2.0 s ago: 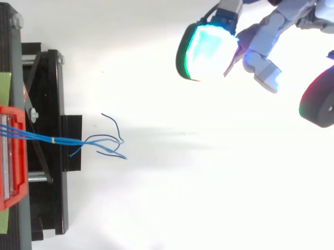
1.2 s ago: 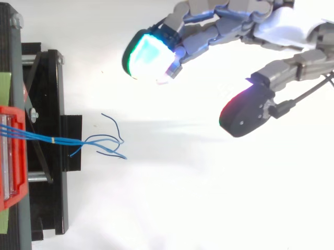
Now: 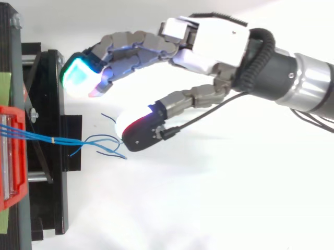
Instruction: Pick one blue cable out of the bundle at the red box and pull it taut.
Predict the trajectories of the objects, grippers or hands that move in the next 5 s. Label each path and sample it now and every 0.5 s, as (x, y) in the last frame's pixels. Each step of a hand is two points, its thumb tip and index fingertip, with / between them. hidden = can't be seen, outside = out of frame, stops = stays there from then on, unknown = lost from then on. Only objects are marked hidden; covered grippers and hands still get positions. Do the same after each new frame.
blue cable bundle: (68, 141) (68, 141) (68, 141) (68, 142) (69, 144) (71, 145) (73, 146) (74, 147) (76, 148) (77, 153) (78, 157)
robot hand: (121, 135)/(76, 93) (108, 156)/(66, 112) (101, 176)/(62, 126) (94, 183)/(56, 134) (89, 184)/(63, 148) (89, 188)/(61, 151) (85, 189)/(57, 152) (78, 189)/(54, 152) (72, 189)/(51, 152) (66, 190)/(47, 154) (59, 192)/(44, 157)

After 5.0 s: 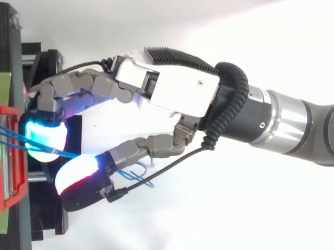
blue cable bundle: (78, 157) (81, 154) (79, 151) (75, 153) (72, 164) (73, 170) (73, 170) (72, 173) (72, 179) (75, 183) (77, 185)
robot hand: (59, 192)/(44, 157) (56, 189)/(45, 155) (55, 182)/(46, 155) (59, 183)/(49, 161) (66, 195)/(53, 171) (72, 205)/(55, 176) (68, 203)/(57, 177) (63, 198)/(56, 183) (71, 205)/(63, 188) (82, 219)/(67, 192) (78, 217)/(68, 193)

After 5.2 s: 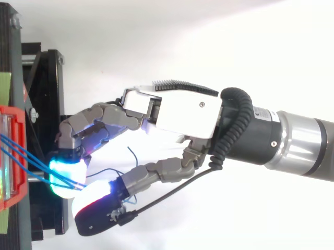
robot hand: (75, 215)/(68, 193) (85, 213)/(72, 191) (85, 211)/(73, 191) (78, 210)/(74, 192) (77, 212)/(74, 192) (79, 215)/(74, 192) (80, 219)/(74, 192) (77, 214)/(75, 192) (76, 211)/(76, 193) (79, 214)/(77, 194) (73, 214)/(77, 196)

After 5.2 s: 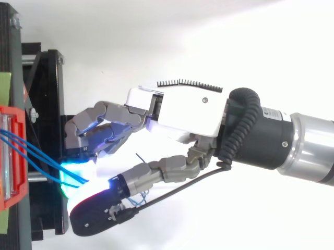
blue cable bundle: (82, 181) (82, 179) (83, 177) (83, 175) (83, 174) (82, 172) (81, 171) (82, 172) (84, 174) (82, 176) (80, 176)
robot hand: (71, 214)/(77, 196) (70, 208)/(77, 195) (72, 205)/(79, 192) (76, 203)/(83, 189) (76, 201)/(84, 188) (76, 198)/(83, 186) (75, 196)/(82, 185) (75, 196)/(82, 185) (77, 197)/(82, 185) (88, 207)/(82, 187) (87, 209)/(81, 188)

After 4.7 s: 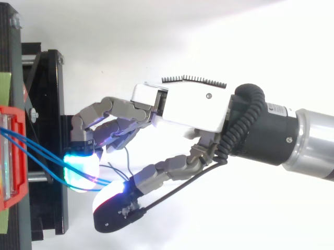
robot hand: (95, 213)/(81, 188) (81, 207)/(80, 188) (78, 205)/(80, 188) (78, 204)/(80, 188) (94, 205)/(84, 185) (91, 208)/(84, 184) (91, 206)/(84, 184) (92, 204)/(84, 185) (97, 208)/(85, 186) (89, 207)/(89, 186) (89, 205)/(90, 187)

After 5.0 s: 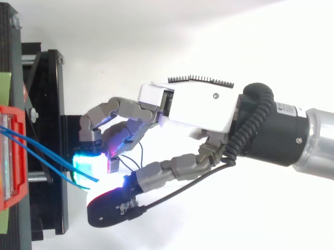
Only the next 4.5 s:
blue cable bundle: (85, 176) (85, 175) (85, 174) (84, 174) (83, 176) (83, 176) (85, 176) (85, 178) (87, 183) (91, 181)
robot hand: (89, 205)/(90, 187) (89, 203)/(91, 187) (89, 200)/(93, 187) (92, 202)/(93, 187) (99, 212)/(91, 187) (95, 209)/(92, 188) (91, 203)/(94, 188) (88, 204)/(92, 191) (86, 207)/(90, 195) (95, 202)/(97, 195)

